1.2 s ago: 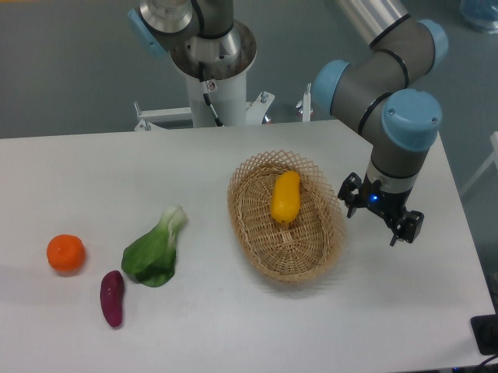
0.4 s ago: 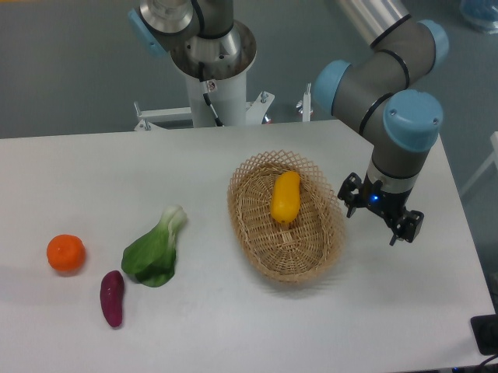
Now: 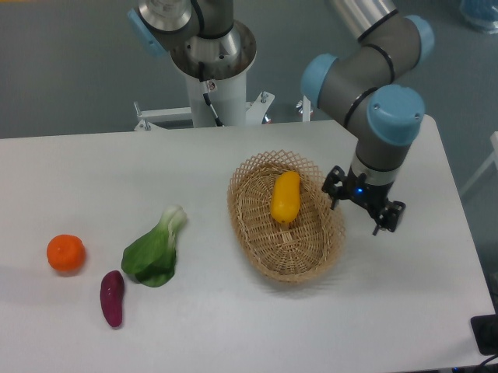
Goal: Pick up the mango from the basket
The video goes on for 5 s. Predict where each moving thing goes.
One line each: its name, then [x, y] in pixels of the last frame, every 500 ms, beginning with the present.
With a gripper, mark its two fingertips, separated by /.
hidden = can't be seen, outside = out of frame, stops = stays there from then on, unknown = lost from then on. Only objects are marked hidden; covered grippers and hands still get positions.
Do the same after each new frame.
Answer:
yellow mango: [286, 197] [286, 197] [286, 197] [286, 197] [286, 197] [285, 197] [287, 198] [296, 201] [313, 207] [332, 210] [349, 213]
gripper: [378, 231]/[338, 208] [342, 213]/[307, 190] [316, 204]/[284, 180] [311, 204]/[278, 181] [307, 206]/[273, 184] [295, 209]/[262, 188] [289, 212]/[269, 200] [300, 216]/[282, 206] [315, 221]/[294, 210] [336, 224]/[315, 214] [347, 226]/[328, 217]

